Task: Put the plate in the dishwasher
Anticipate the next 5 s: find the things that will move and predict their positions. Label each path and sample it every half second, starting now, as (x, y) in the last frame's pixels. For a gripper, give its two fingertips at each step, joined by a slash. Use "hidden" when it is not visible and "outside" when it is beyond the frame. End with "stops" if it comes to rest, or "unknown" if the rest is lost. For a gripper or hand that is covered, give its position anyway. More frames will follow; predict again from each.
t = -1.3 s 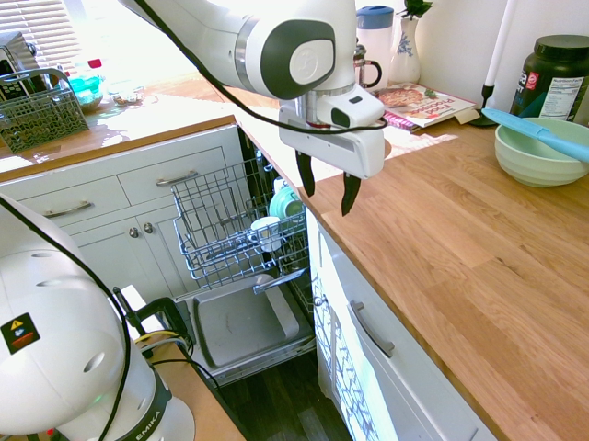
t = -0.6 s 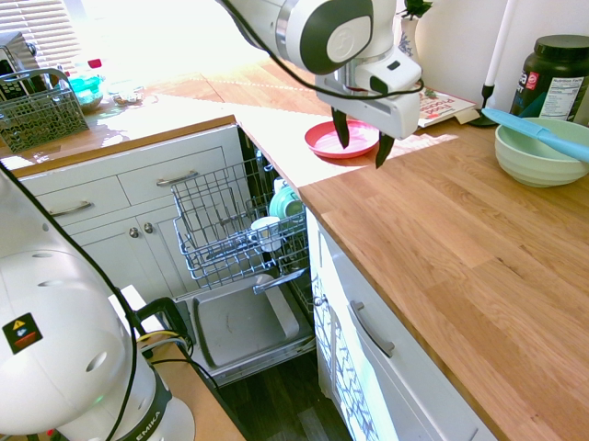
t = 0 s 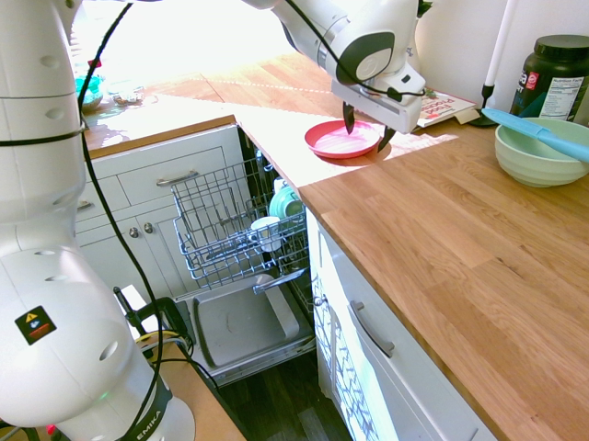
red plastic plate: (342, 139) (340, 138) (336, 137) (330, 135) (328, 135) (326, 124) (303, 110) (248, 150) (223, 175) (216, 193) (209, 207)
robot gripper: (350, 134)/(378, 152) (342, 135)/(371, 152) (339, 136)/(364, 151) (343, 140)/(358, 149) (351, 142)/(356, 147) (354, 123)/(357, 126) (327, 92)/(331, 94) (255, 124)/(261, 125) (222, 146)/(229, 147) (211, 163)/(219, 164) (209, 175)/(218, 173)

